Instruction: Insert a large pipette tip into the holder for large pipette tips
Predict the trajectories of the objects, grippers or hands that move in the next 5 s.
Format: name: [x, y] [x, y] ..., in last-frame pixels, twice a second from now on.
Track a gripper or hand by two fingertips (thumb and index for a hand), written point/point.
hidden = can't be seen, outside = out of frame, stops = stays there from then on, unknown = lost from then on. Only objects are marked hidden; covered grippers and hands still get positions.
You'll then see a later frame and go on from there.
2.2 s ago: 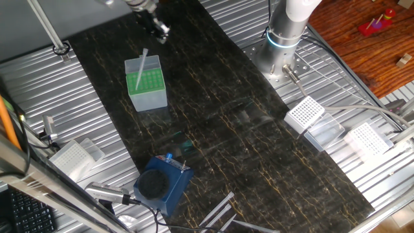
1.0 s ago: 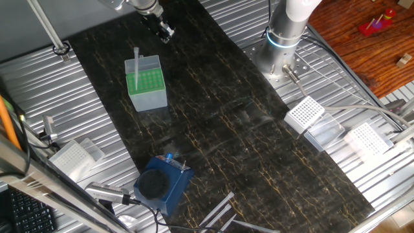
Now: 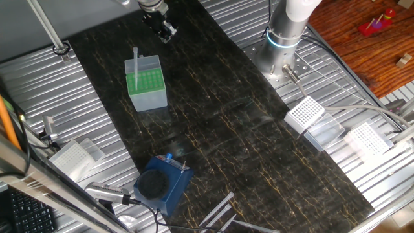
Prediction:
large translucent pipette tip: hidden hidden hidden hidden hidden hidden [308, 220] [289, 218] [279, 218] stops
gripper: [165, 41]/[165, 41] [165, 41]/[165, 41] [165, 41]/[165, 41] [165, 41]/[165, 41] [167, 43]/[163, 40] [165, 43]/[161, 40] [160, 42]/[155, 39] [155, 44]/[150, 42] [152, 44]/[148, 42] [147, 43]/[145, 42] [144, 44]/[144, 44]

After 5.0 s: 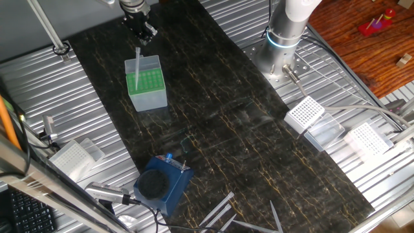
gripper: [144, 44]/[144, 44] [142, 46]/[142, 46] [139, 46]/[139, 46] [141, 41]/[141, 41] [138, 44]/[138, 44] [138, 45]/[138, 45] [136, 47]/[136, 47] [137, 51]/[137, 51] [141, 50]/[141, 50] [143, 49]/[143, 48] [146, 47]/[141, 44]

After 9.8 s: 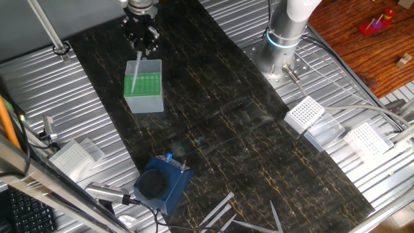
large translucent pipette tip: [278, 219] [278, 219] [280, 220] [289, 222] [307, 226] [332, 230] hidden hidden hidden hidden hidden
human hand: outside outside [289, 232]/[287, 228] [302, 232]/[297, 226] [321, 232]/[312, 225] [347, 232]/[338, 226] [350, 232]/[346, 228] outside outside outside outside
gripper: [146, 53]/[136, 48] [142, 55]/[135, 51] [142, 54]/[137, 52] [140, 54]/[138, 53] [140, 55]/[138, 53] [139, 55]/[137, 54] [139, 56]/[137, 54] [140, 55]/[138, 54] [139, 58]/[137, 57] [140, 58]/[138, 56] [144, 62]/[142, 61]

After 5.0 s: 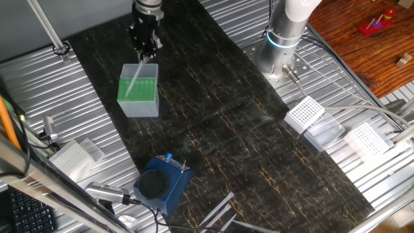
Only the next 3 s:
gripper: [144, 62]/[142, 61] [144, 63]/[142, 61] [143, 63]/[141, 62] [144, 64]/[140, 61] [156, 62]/[145, 54] [161, 66]/[160, 64] [168, 76]/[168, 76]

